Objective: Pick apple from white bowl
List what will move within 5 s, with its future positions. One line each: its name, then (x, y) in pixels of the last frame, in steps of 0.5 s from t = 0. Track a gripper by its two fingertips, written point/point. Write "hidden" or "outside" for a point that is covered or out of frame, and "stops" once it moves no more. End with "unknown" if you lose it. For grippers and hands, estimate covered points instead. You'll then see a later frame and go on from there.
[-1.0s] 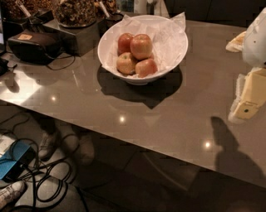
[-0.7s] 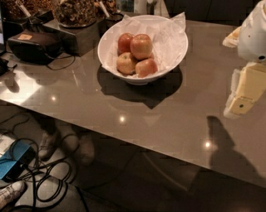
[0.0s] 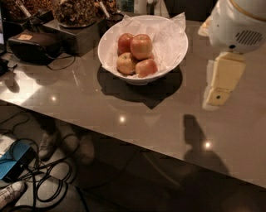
robot gripper with yellow fingers: (209, 107)/(200, 33) (202, 101)/(196, 31) (191, 89)/(190, 23) (177, 72)/(182, 12) (163, 56)/(173, 2) (143, 38)/(153, 0) (142, 36)/(153, 0) (139, 40)/(151, 2) (136, 44)/(150, 5) (134, 46)/(150, 8) (132, 48)/(150, 12)

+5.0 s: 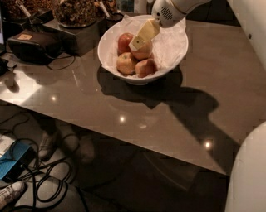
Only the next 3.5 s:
red apple: (141, 46) (141, 46) (141, 46) (141, 46) (141, 46) (140, 44) (137, 36) (134, 29)
robot gripper with yellow fingers: (132, 48)/(150, 12) (131, 52)/(149, 18) (130, 57)/(148, 25) (133, 59)/(143, 38) (134, 57)/(141, 41) (133, 55)/(141, 39) (129, 46)/(137, 30) (126, 41)/(134, 24)

